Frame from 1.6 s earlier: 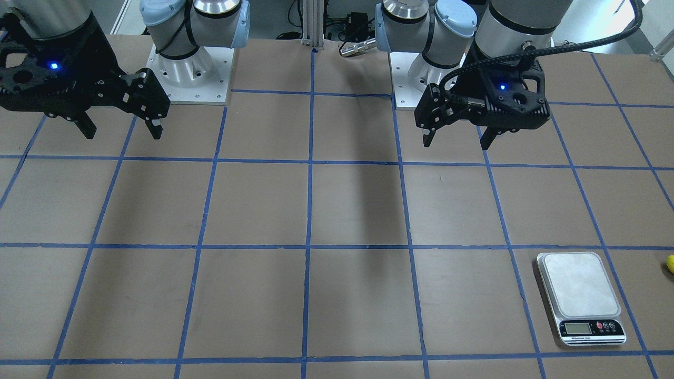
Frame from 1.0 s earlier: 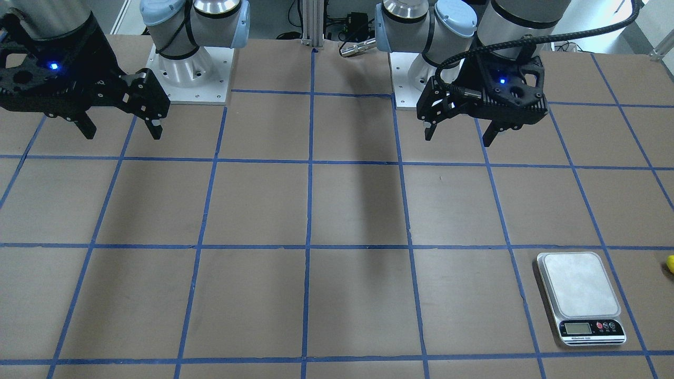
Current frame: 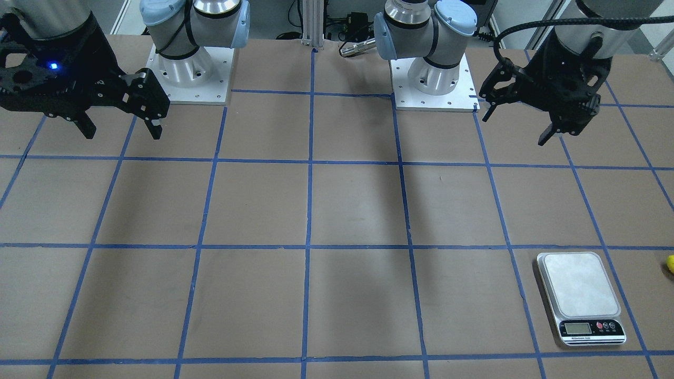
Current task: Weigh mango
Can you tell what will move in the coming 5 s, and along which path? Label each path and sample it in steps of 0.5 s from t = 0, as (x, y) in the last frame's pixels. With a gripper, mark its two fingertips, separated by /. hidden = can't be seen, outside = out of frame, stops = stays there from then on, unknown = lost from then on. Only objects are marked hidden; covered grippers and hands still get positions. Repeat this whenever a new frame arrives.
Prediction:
robot's left gripper: (538, 141)/(488, 119) (599, 138)/(554, 108) (663, 142)/(627, 107) outside outside outside outside outside outside outside outside

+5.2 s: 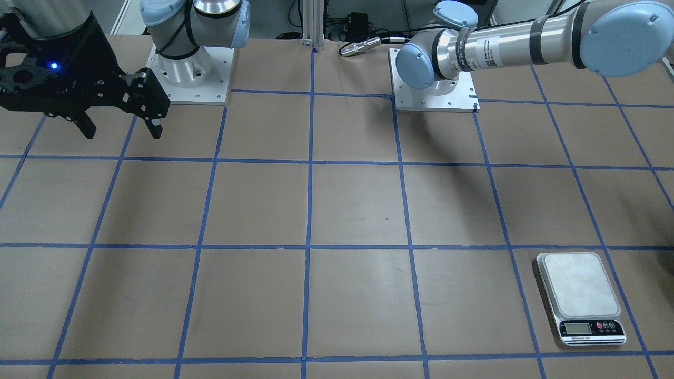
red-yellow mango: hidden hidden (659, 262) (622, 275) (592, 285) stops
robot's left gripper: outside outside (654, 282)/(642, 259) (609, 297)/(597, 273) (587, 304)/(576, 280) (594, 309)/(576, 273) (611, 296)/(589, 257) (635, 243)/(607, 203) (636, 173)/(601, 135) (612, 149)/(567, 117) (547, 147)/(497, 124)

